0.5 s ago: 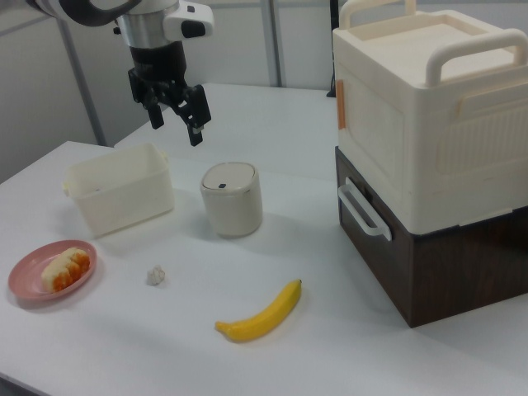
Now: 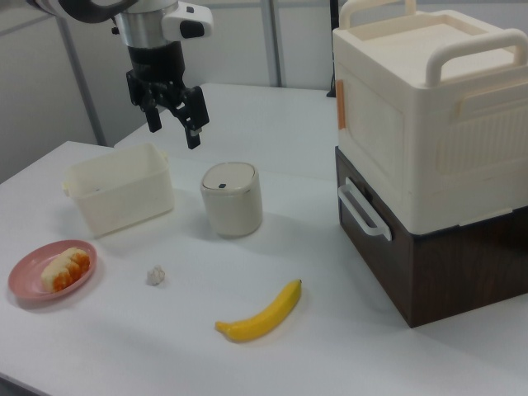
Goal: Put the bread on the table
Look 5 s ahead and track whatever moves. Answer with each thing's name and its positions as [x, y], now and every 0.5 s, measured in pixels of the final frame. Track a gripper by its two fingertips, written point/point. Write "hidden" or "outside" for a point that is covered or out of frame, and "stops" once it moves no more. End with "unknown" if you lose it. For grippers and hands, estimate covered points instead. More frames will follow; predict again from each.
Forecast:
black robot gripper: [155, 130]/[194, 147] [155, 135]/[195, 149] [155, 140]/[197, 151] [153, 145]/[196, 153] [137, 155]/[180, 161] [122, 164]/[164, 168] [103, 181]/[144, 182] [72, 223]/[108, 218] [48, 257]/[79, 249] [53, 262]/[73, 260] [57, 266]/[67, 271]

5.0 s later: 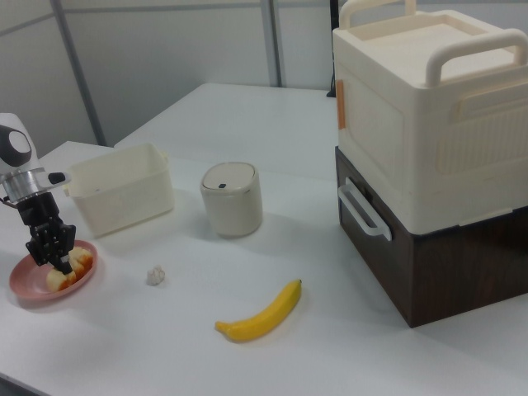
bread roll: [69, 269] [69, 268] [68, 268] [68, 263] [70, 256] [71, 248] [89, 255] [112, 267] [129, 276] [126, 280] [126, 280]
crumpled white paper ball: [155, 276] [155, 276] [155, 276] [155, 276] [155, 276] [155, 276] [155, 277] [156, 278] [157, 280] [159, 285] [159, 285]
black robot gripper: [57, 266]/[67, 271] [54, 264]/[68, 264] [51, 261]/[68, 257] [51, 257]/[67, 253] [53, 252]/[65, 252] [54, 247]/[63, 250] [73, 249]/[82, 251] [97, 252]/[108, 253] [116, 251]/[131, 251] [119, 232]/[143, 232] [157, 154]/[183, 170]

